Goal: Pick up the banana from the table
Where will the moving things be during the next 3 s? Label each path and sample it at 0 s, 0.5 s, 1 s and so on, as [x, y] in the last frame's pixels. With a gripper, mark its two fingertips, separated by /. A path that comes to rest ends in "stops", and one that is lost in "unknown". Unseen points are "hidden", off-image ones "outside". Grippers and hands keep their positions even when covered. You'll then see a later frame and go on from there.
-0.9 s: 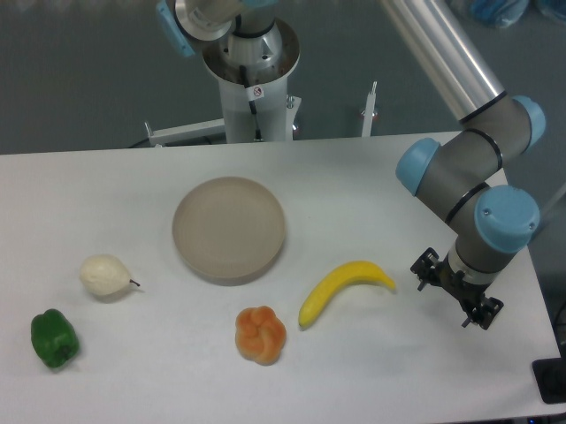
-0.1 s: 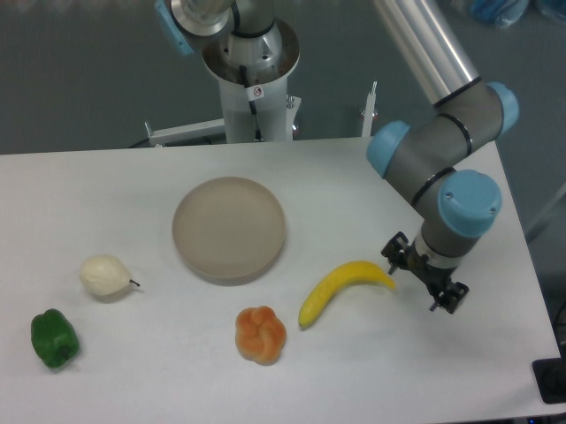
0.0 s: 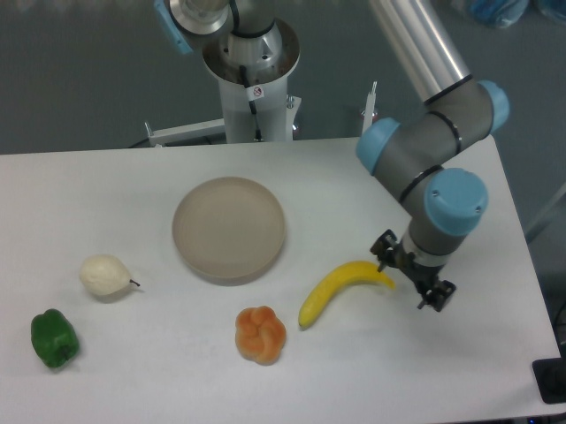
yellow banana: [342, 285] [342, 285] [342, 285] [368, 284] [393, 282] [423, 279] [447, 276]
robot gripper: [379, 270]/[420, 307] [321, 272]/[359, 308] [305, 269]/[341, 305] [334, 273]/[362, 301] [363, 277]/[383, 298] [394, 278]/[411, 294] [416, 276]/[433, 291]

